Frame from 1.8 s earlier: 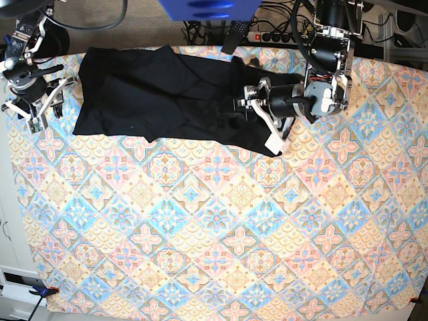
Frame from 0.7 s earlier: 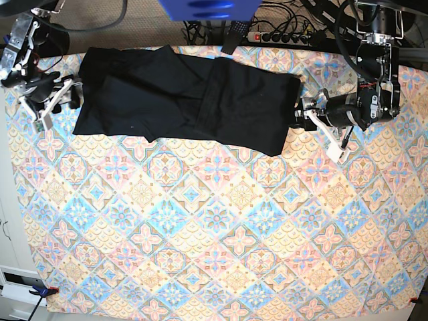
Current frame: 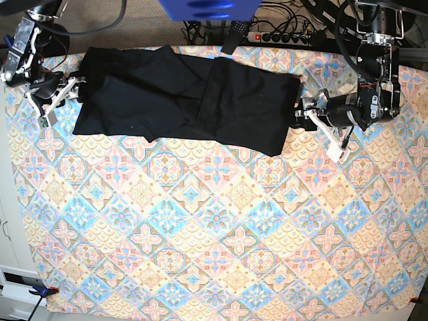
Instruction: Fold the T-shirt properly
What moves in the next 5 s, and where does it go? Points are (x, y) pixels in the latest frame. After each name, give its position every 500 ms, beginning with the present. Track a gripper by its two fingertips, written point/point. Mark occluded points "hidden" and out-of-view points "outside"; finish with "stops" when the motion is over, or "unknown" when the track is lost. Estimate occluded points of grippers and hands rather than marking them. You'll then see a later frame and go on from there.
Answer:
black T-shirt: (184, 98) (184, 98) (184, 98) (187, 98) (190, 98) (190, 101) (182, 115) (174, 129) (199, 124) (224, 124) (230, 126)
robot's left gripper: (302, 117)/(286, 116) (302, 117)/(286, 116) (302, 117)/(287, 117) (302, 117)/(286, 117) (302, 117)/(287, 117) (303, 124)/(288, 124) (303, 123)/(288, 123) (299, 123)/(293, 123) (294, 109)/(293, 109) (290, 104)/(288, 104) (290, 103)/(289, 104)
robot's right gripper: (86, 89)/(67, 92) (95, 103)/(76, 106) (107, 93)/(90, 95) (105, 85)/(87, 87) (122, 80)/(105, 83) (119, 103)/(116, 103) (83, 124)/(80, 125) (102, 141)/(99, 142) (158, 120)/(156, 123) (214, 132)/(212, 136) (240, 105)/(236, 121)

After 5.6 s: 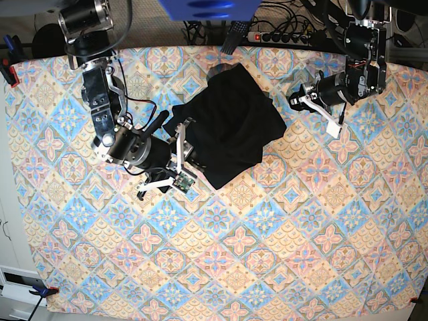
black T-shirt: (227, 126) (229, 126) (235, 125) (232, 125) (233, 122) (233, 122) (229, 125) (222, 125) (220, 127) (218, 129) (214, 135)
robot's left gripper: (291, 101)/(289, 102) (288, 105)/(286, 105) (278, 93)/(276, 93) (251, 112)/(250, 112) (255, 85)/(253, 85) (243, 78)/(241, 77) (240, 82)/(239, 81) (257, 110)/(255, 110) (254, 150)/(253, 149) (257, 91)/(255, 90) (252, 103)/(251, 102)
robot's right gripper: (198, 159)/(190, 170) (244, 127)/(241, 135) (247, 149)/(243, 157) (175, 179)/(169, 186) (179, 177)/(173, 184) (213, 153)/(210, 161) (224, 151)/(222, 159) (172, 133)/(171, 137) (138, 157)/(135, 161) (162, 179)/(159, 182) (166, 161)/(164, 164)

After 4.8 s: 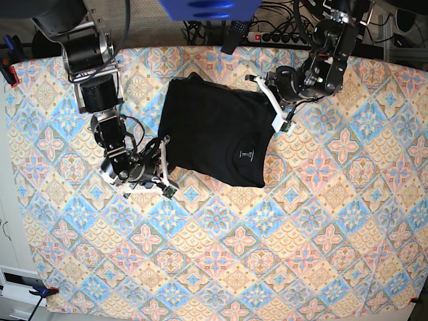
black T-shirt: (217, 130) (209, 141) (201, 149) (194, 156) (194, 156) (190, 156) (157, 160) (110, 161) (101, 157) stops
robot's left gripper: (259, 94)/(258, 93) (257, 135)/(256, 135) (223, 173)/(221, 173) (286, 189)/(284, 189) (316, 138)/(314, 138) (312, 129)/(310, 129) (311, 131)/(309, 131) (311, 130)/(309, 131) (310, 131)/(308, 131) (306, 135)/(304, 135) (306, 136)/(304, 136)
robot's right gripper: (161, 165)/(158, 168) (150, 137)/(148, 140) (125, 124)/(122, 127) (184, 124)/(181, 128) (240, 143)/(238, 147) (227, 138)/(226, 139) (179, 147)/(178, 148) (130, 150)/(128, 151) (135, 148)/(133, 149) (88, 132)/(86, 132) (107, 110)/(106, 111)

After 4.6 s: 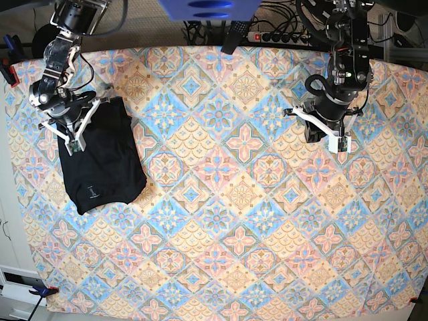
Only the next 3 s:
robot's left gripper: (306, 135)/(304, 135) (306, 136)/(305, 136) (306, 136)/(305, 136) (304, 106)/(303, 106) (316, 49)/(315, 49) (310, 4)/(308, 4) outside
robot's right gripper: (87, 122)/(86, 122) (109, 110)/(108, 111) (114, 117)/(112, 118) (84, 78)/(82, 78) (84, 28)/(82, 28) outside outside

